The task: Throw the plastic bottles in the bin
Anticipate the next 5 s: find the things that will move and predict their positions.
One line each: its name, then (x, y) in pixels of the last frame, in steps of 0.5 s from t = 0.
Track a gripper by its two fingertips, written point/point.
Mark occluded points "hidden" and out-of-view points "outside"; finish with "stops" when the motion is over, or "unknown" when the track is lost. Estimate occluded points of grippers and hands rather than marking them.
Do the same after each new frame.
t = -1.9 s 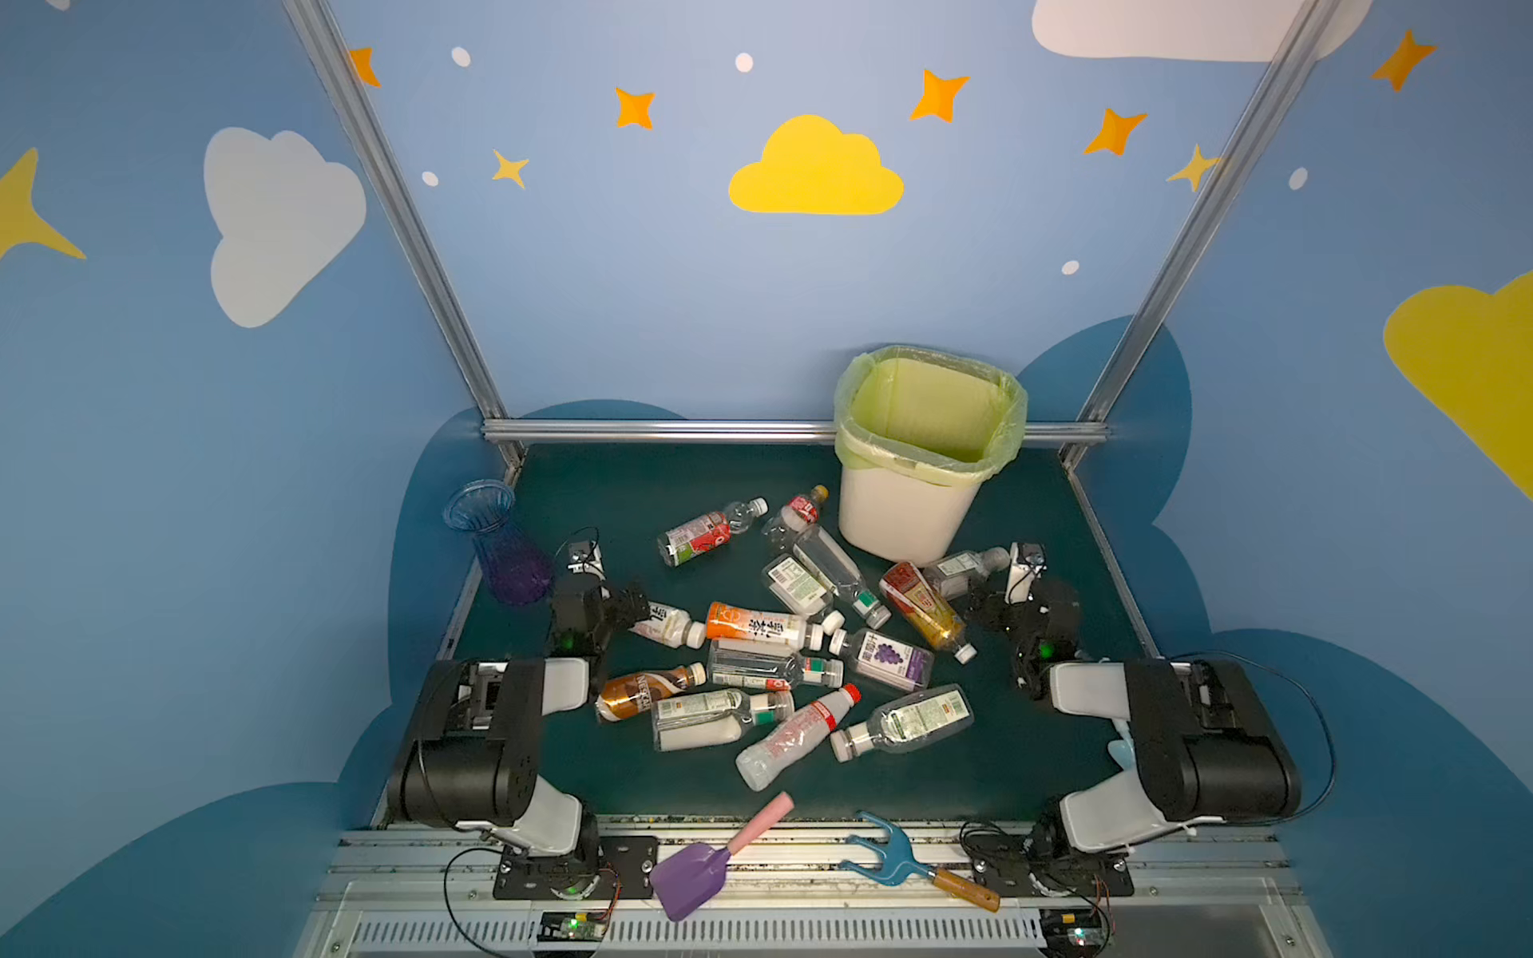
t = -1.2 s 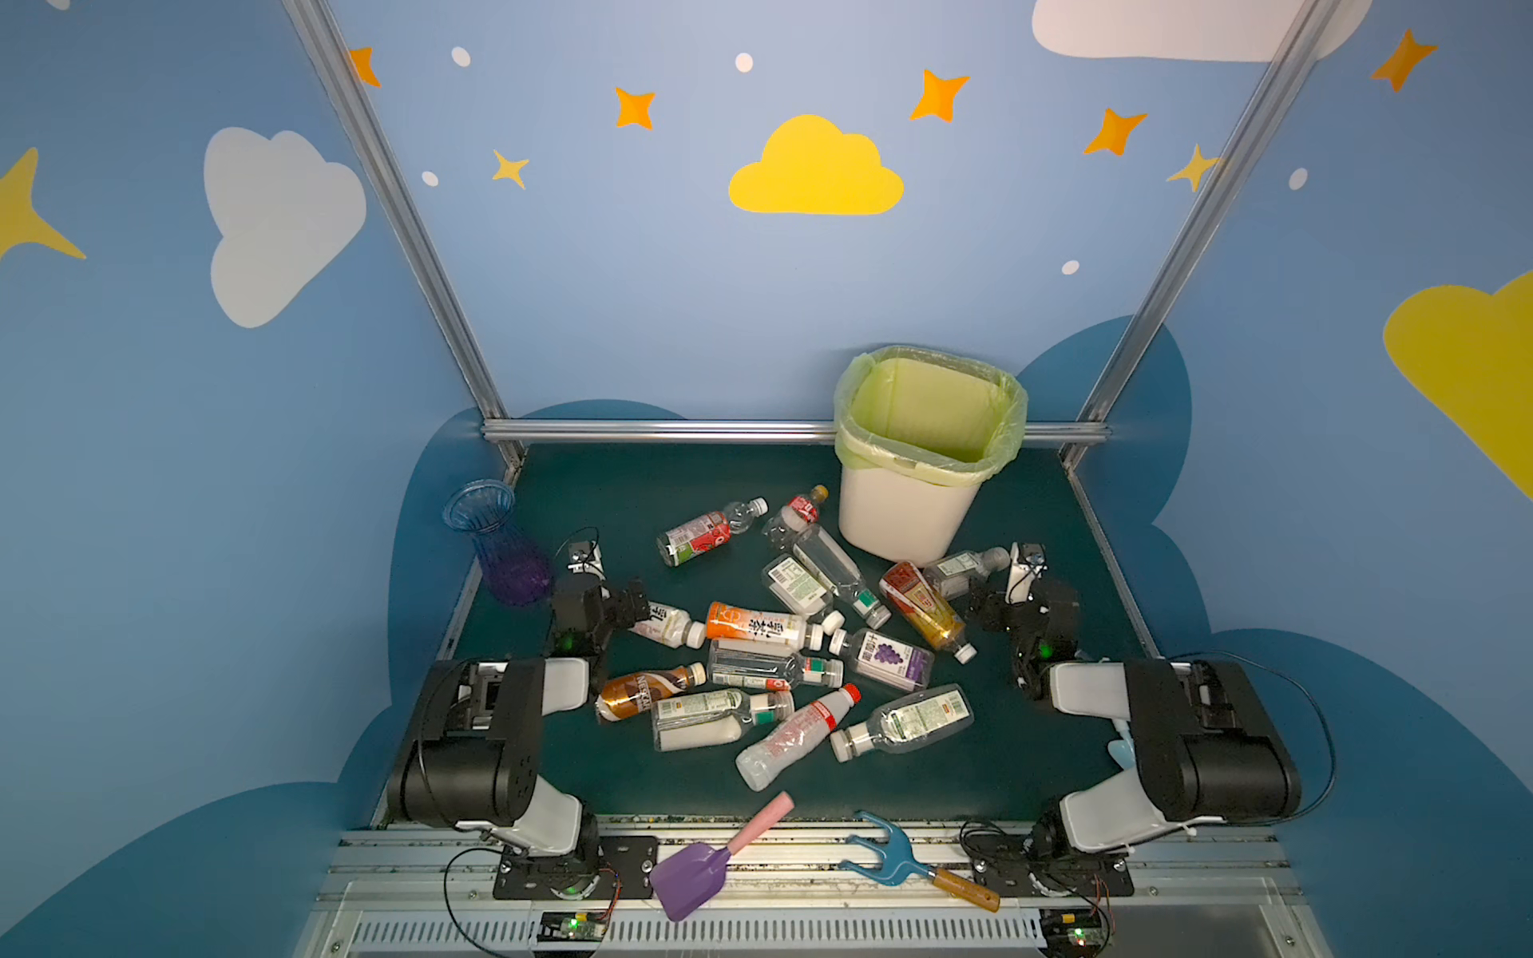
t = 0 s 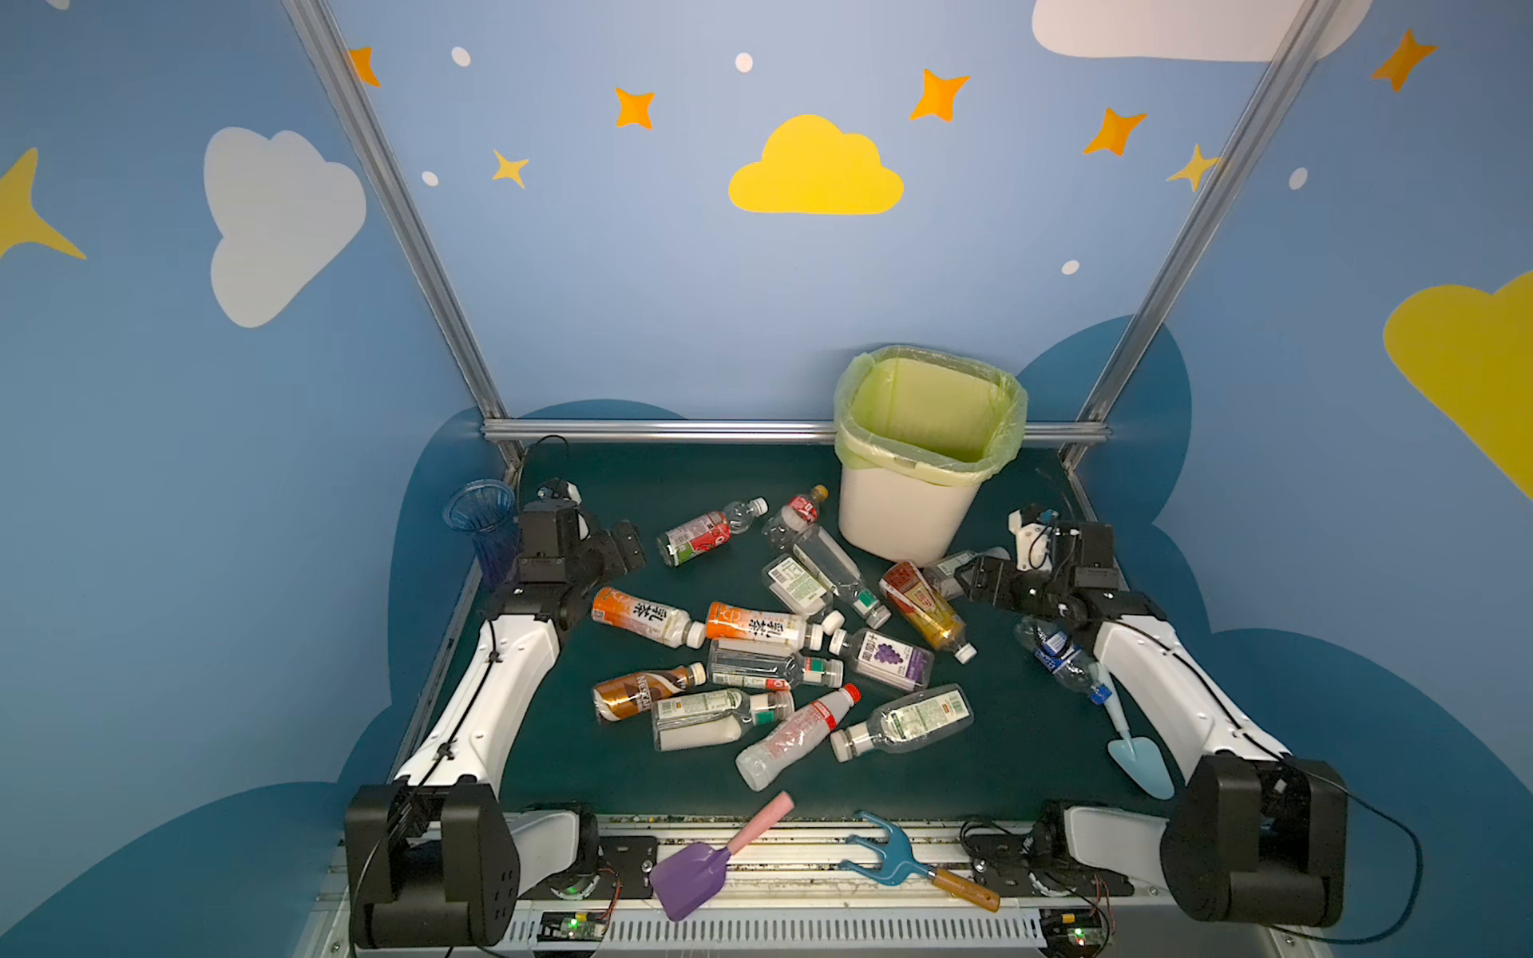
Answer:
red and yellow tea bottle: (925, 611) (925, 611) (925, 611) (925, 611) (927, 608) (929, 596) (932, 521) (931, 441) (927, 438) hidden hidden
robot's left gripper: (581, 552)/(637, 535) (586, 598)/(641, 573) (595, 615)/(649, 588) (602, 614)/(654, 588) (602, 620)/(654, 593) (606, 619)/(657, 593) (623, 608)/(674, 585) (668, 590)/(720, 575) (691, 613)/(737, 604) (748, 660)/(787, 671) (764, 712)/(797, 731)
robot's right gripper: (959, 572)/(1005, 580) (927, 624)/(978, 625) (920, 627)/(972, 624) (914, 625)/(965, 619) (915, 615)/(956, 609) (919, 611)/(945, 606) (914, 604)/(940, 597) (941, 369)/(1001, 370) (1006, 492)/(1065, 498) (954, 620)/(1003, 626) (939, 614)/(981, 621)

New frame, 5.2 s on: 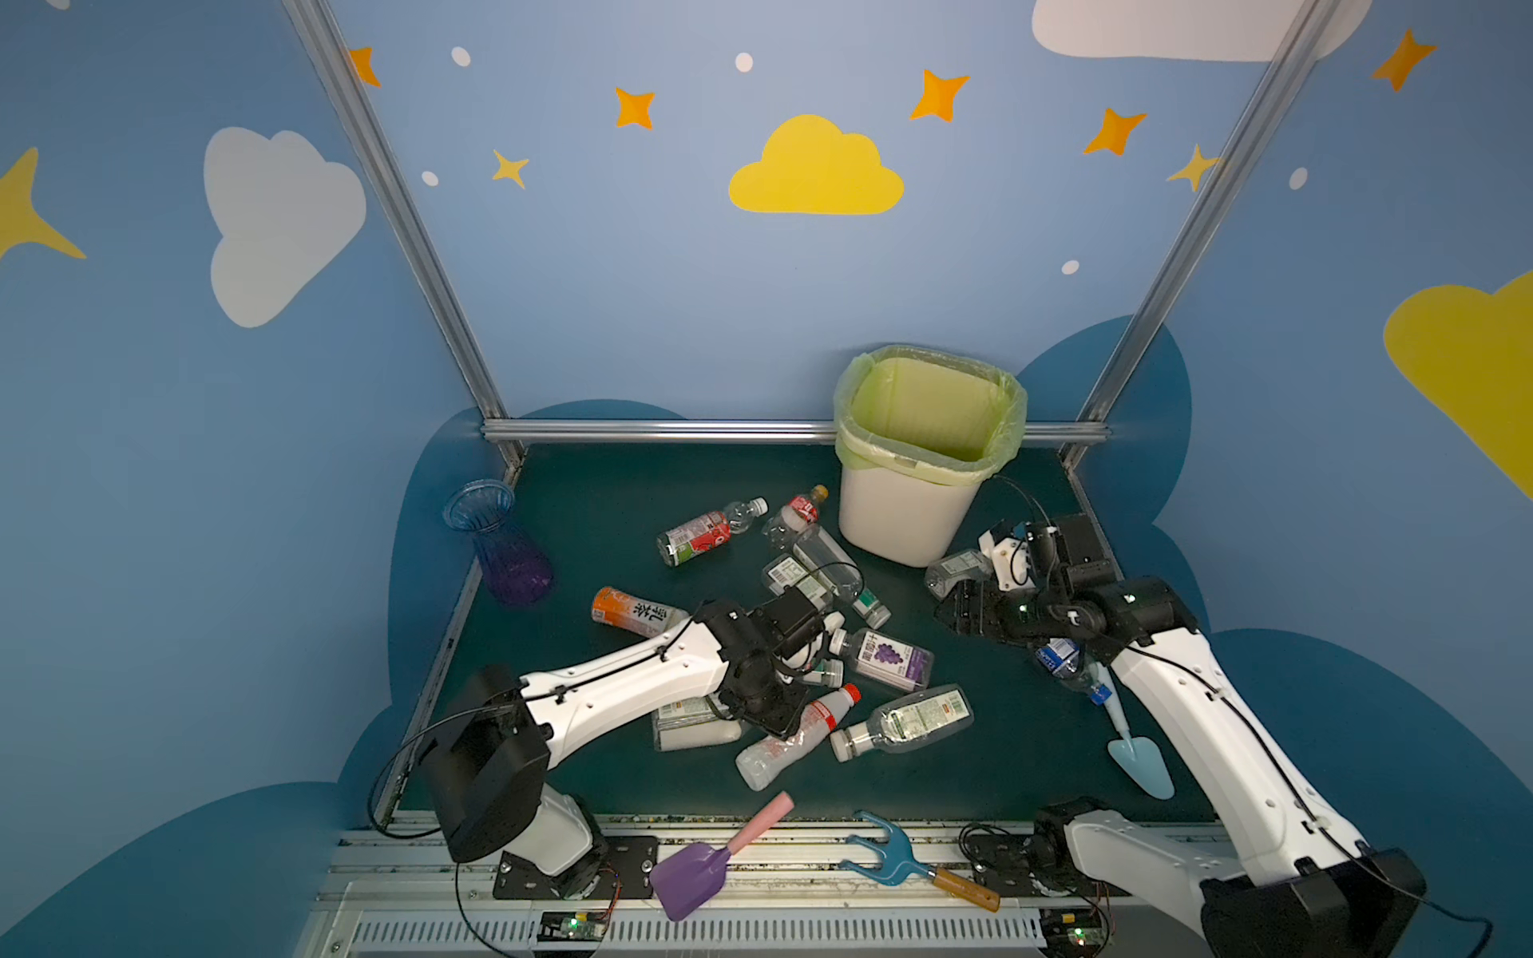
robot's left gripper: (772, 718)/(796, 733) (778, 721)/(807, 741) (783, 723)/(813, 745) (789, 731)/(814, 750) (801, 714)/(817, 726) (802, 556)/(822, 566) (848, 387)/(904, 412) (701, 444)/(769, 460) (671, 573)/(733, 565) (621, 573)/(683, 551) (588, 585)/(654, 563)
robot's right gripper: (936, 611)/(978, 620) (938, 612)/(979, 621) (938, 613)/(980, 623) (940, 618)/(983, 627) (944, 618)/(987, 626) (938, 607)/(981, 616) (927, 587)/(967, 595) (902, 600)/(942, 599) (813, 674)/(838, 641) (735, 722)/(749, 678) (707, 739)/(717, 697)

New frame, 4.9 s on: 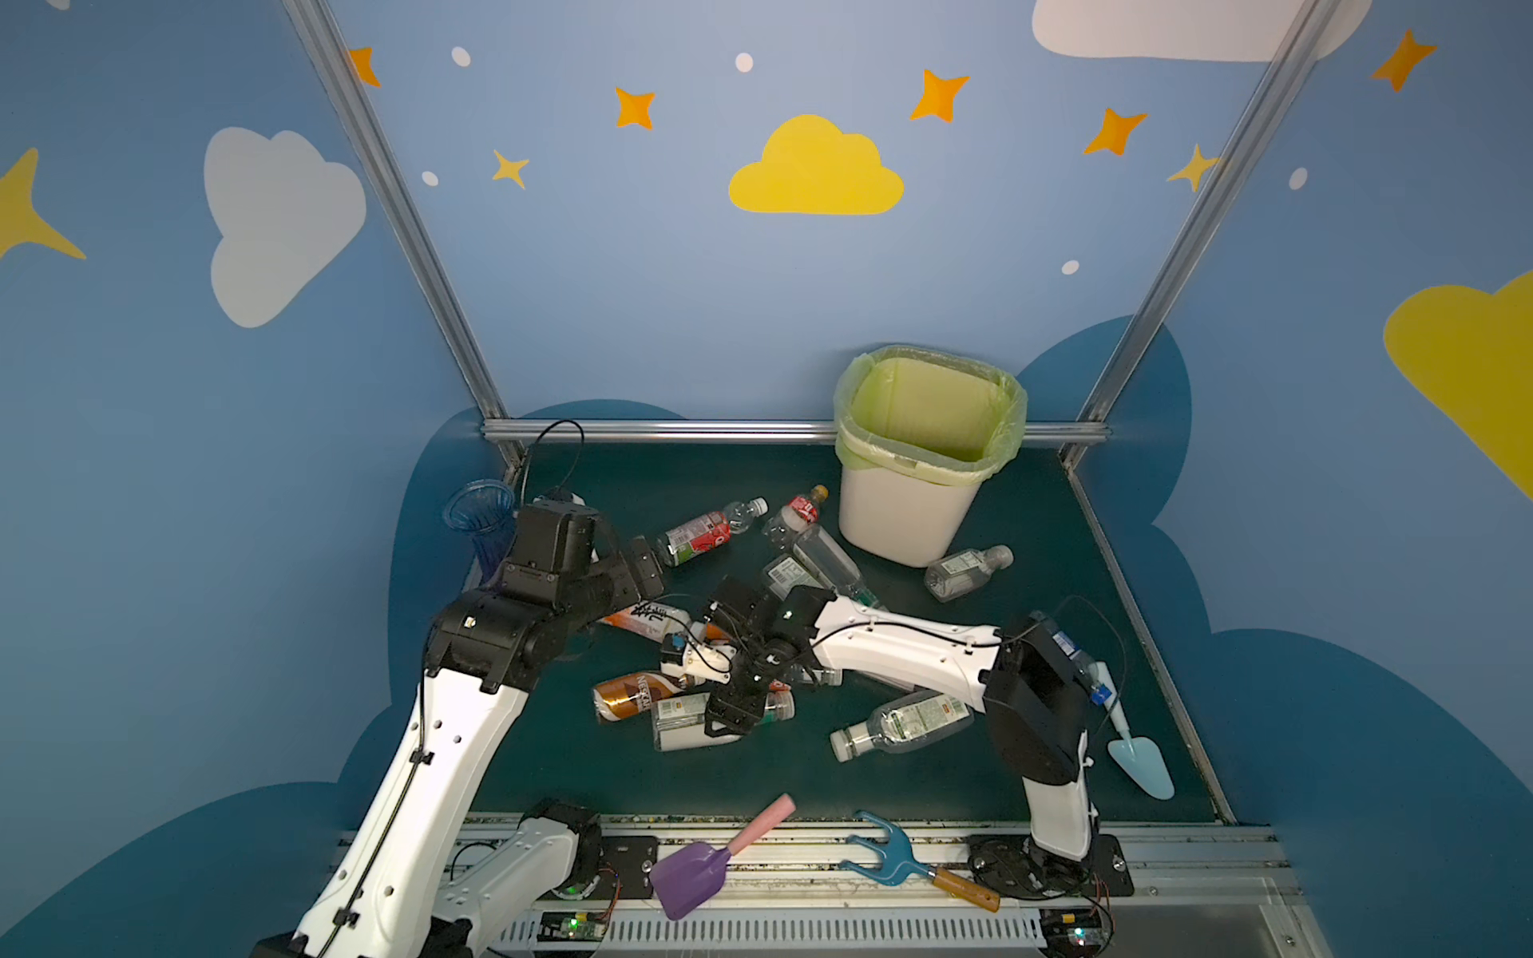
square bottle with pale label and green neck: (716, 716) (716, 718) (716, 721) (712, 707) (753, 568) (898, 323) hidden hidden hidden hidden hidden
robot's left gripper: (593, 584)/(658, 562) (583, 583)/(649, 561) (582, 583)/(648, 561) (580, 583)/(646, 561) (572, 561)/(640, 540) (590, 566)/(656, 548) (639, 610)/(701, 600) (733, 619)/(784, 631) (822, 640)/(864, 670) (875, 672)/(905, 712) (895, 679)/(923, 720)
robot's right gripper: (708, 733)/(718, 691) (707, 738)/(717, 694) (706, 738)/(715, 699) (701, 723)/(708, 694) (737, 582)/(753, 559) (897, 323)/(962, 305) (964, 454)/(1028, 448) (986, 580)/(1038, 596) (987, 605)/(1033, 628) (992, 605)/(1035, 631) (999, 600)/(1038, 629)

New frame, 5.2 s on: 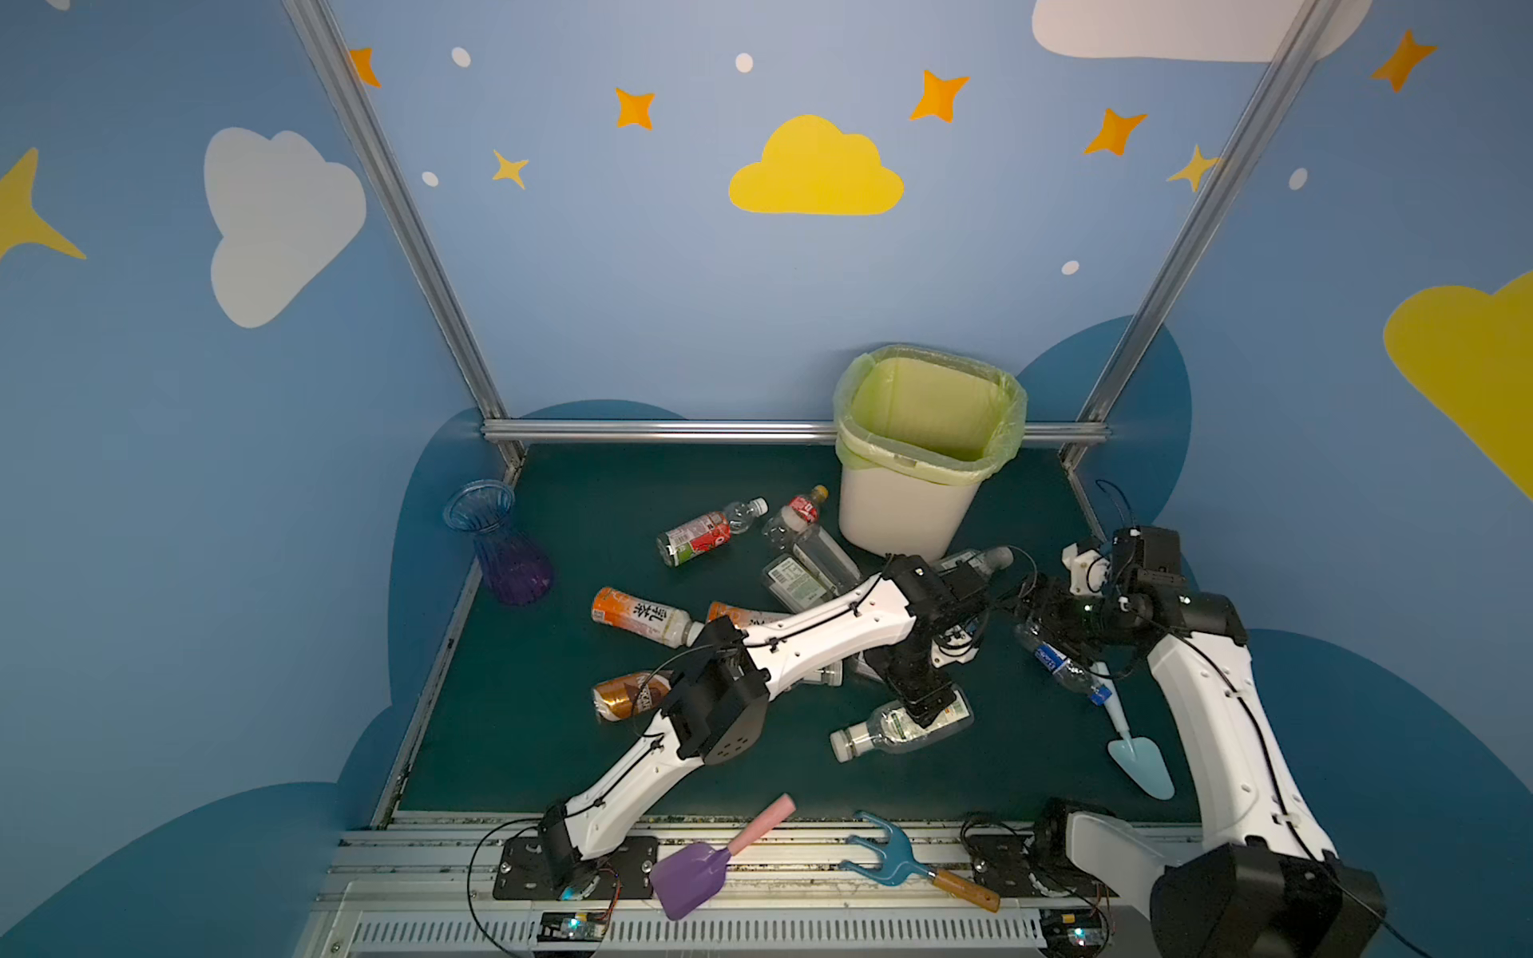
wide clear bottle with white cap: (905, 721) (905, 721) (905, 724) (905, 726) (902, 712) (879, 616) (886, 493) (922, 422) hidden hidden hidden
robot's left gripper: (898, 685)/(925, 725) (900, 688)/(927, 728) (909, 689)/(935, 729) (916, 696)/(942, 739) (919, 704)/(935, 728) (894, 603)/(916, 628) (866, 352)/(907, 374) (857, 349)/(912, 363) (810, 302)/(879, 329) (745, 537)/(801, 546) (700, 548)/(758, 552)
robot's right gripper: (1000, 602)/(1040, 630) (1000, 603)/(1039, 631) (1003, 602)/(1042, 631) (1004, 602)/(1042, 631) (1004, 601)/(1042, 631) (1003, 595)/(1039, 625) (1003, 583)/(1037, 613) (1008, 563)/(1043, 592) (1014, 568)/(1053, 595) (1039, 599)/(1091, 622) (1043, 619)/(1097, 635)

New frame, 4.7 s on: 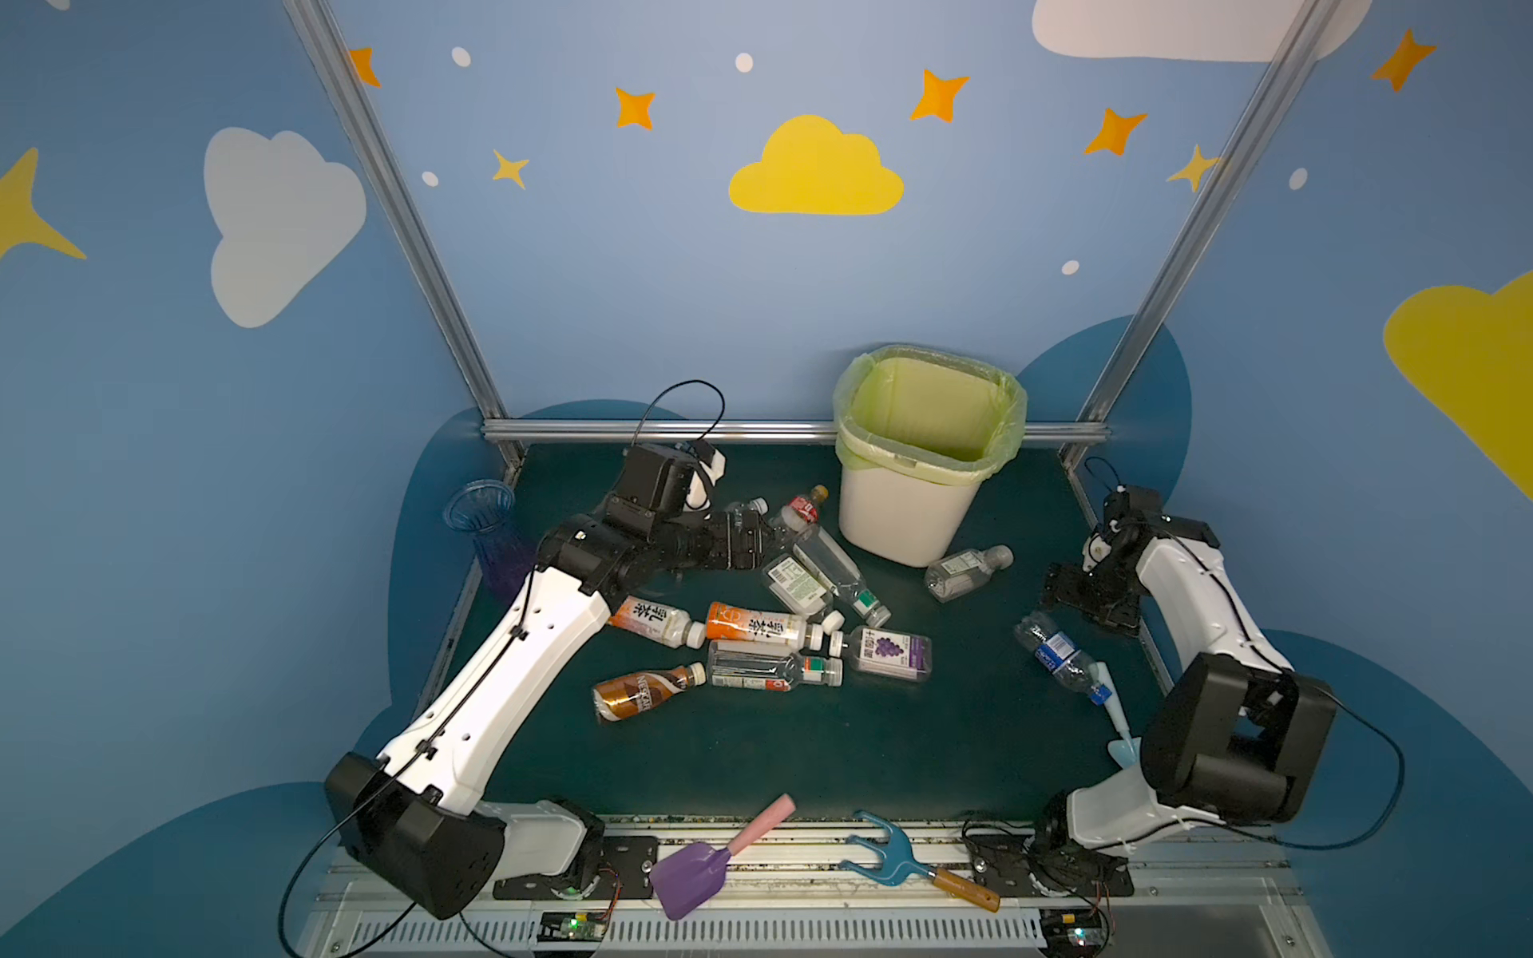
water bottle with blue label and cap: (1063, 656) (1063, 656) (1058, 660) (1048, 662) (1033, 659) (1037, 634) (1065, 526) (1032, 340) hidden hidden hidden
robot's left gripper: (715, 534)/(773, 540) (687, 549)/(745, 550) (679, 546)/(736, 545) (678, 549)/(734, 549) (677, 549)/(734, 549) (681, 553)/(737, 551) (684, 546)/(740, 544) (690, 558)/(745, 554) (689, 585)/(745, 581) (677, 608)/(734, 595) (644, 688)/(706, 675)
robot's right gripper: (1044, 608)/(1098, 627) (1033, 627)/(1088, 638) (1027, 637)/(1081, 645) (1013, 638)/(1053, 647) (1015, 639)/(1043, 648) (1025, 616)/(1048, 630) (1097, 502)/(1121, 517) (1004, 327)/(1057, 343) (1042, 393)/(1095, 410) (929, 573)/(971, 568) (893, 599)/(932, 590)

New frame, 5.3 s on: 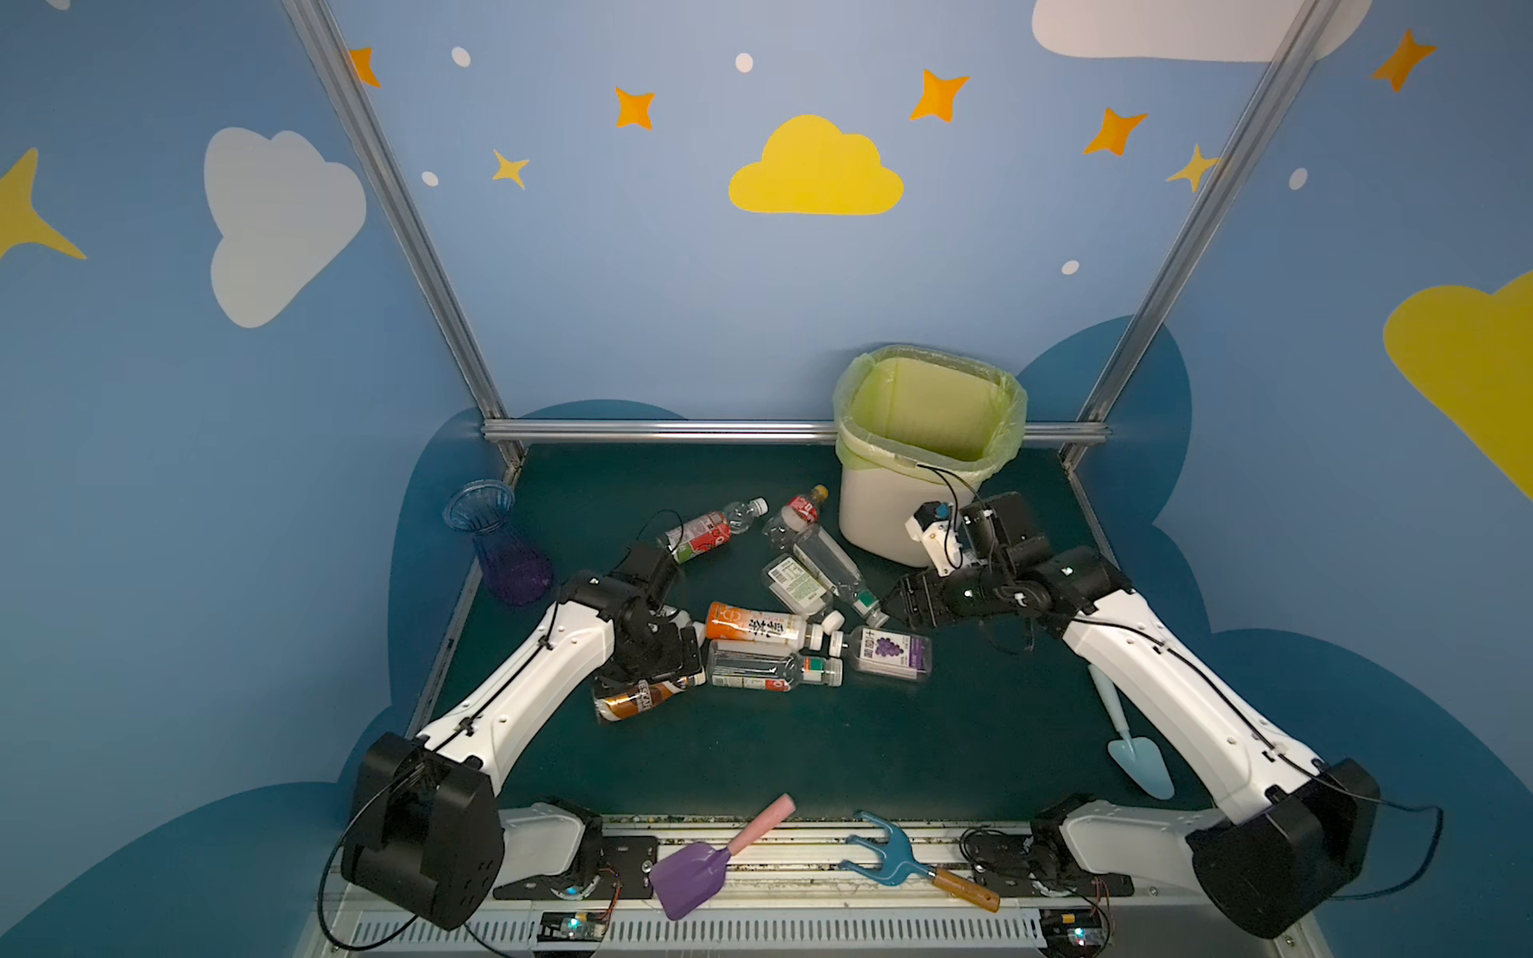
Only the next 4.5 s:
brown coffee bottle: (647, 692) (646, 697) (644, 704) (661, 717) (676, 728) (683, 728) (692, 680) (783, 559) (874, 439) hidden
robot's left gripper: (630, 685)/(693, 673) (625, 670)/(687, 672) (631, 679)/(690, 686) (649, 690)/(702, 697) (674, 693)/(704, 697) (681, 693)/(700, 696) (688, 642)/(708, 644) (684, 515)/(705, 513) (826, 309)/(849, 307) (812, 350)/(869, 349)
robot's right gripper: (883, 604)/(920, 595) (892, 621)/(930, 610) (896, 622)/(934, 611) (898, 625)/(937, 614) (896, 629)/(936, 618) (898, 629)/(937, 618) (898, 627)/(938, 617) (895, 613)/(935, 604) (910, 586)/(952, 578) (964, 570)/(1010, 571)

